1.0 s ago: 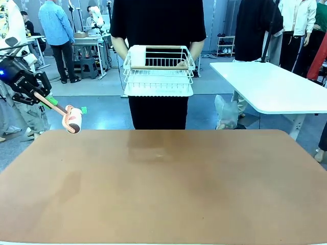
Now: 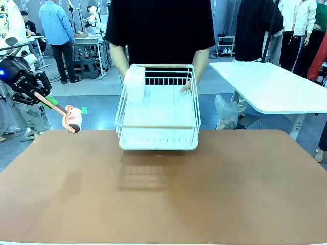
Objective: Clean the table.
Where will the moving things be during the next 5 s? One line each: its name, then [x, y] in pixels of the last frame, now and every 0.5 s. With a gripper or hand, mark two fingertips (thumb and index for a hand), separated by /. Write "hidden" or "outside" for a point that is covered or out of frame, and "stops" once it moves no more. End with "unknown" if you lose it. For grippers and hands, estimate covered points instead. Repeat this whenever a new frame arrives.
white wire dish rack: [158, 109] [158, 128] [158, 148] [158, 152] stops
pink lint roller: [65, 114] [65, 114] [65, 114] [65, 114] [66, 111] [65, 117] [69, 131] [76, 142] [77, 146] [76, 149] [75, 152]
human hand on the left: [132, 87]/[129, 97] [129, 101]/[126, 110] [126, 116]/[123, 124] [125, 118]/[120, 126] [132, 113]/[127, 120] [138, 113]/[133, 120] [140, 112]/[135, 120] [126, 114]/[122, 121] [127, 114]/[122, 122] [124, 116]/[121, 123] [121, 119]/[119, 125]
human hand on the right: [181, 91]/[189, 98] [188, 105]/[194, 111] [196, 118]/[200, 124] [198, 121]/[201, 128] [206, 118]/[207, 123] [198, 120]/[199, 125] [196, 116]/[197, 122] [172, 118]/[174, 124] [182, 120]/[184, 127] [187, 120]/[188, 126] [191, 119]/[192, 125]
robot's left gripper: [56, 104]/[52, 108] [56, 104]/[52, 108] [56, 104]/[52, 108] [56, 105]/[52, 108] [58, 102]/[53, 106] [60, 109]/[57, 114] [64, 123]/[62, 127] [71, 133]/[70, 138] [72, 133]/[67, 147] [63, 139]/[55, 155] [46, 129]/[30, 149]

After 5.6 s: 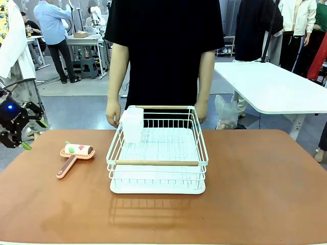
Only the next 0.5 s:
human hand on the left: [118, 122]/[117, 128] [86, 122]/[86, 127]

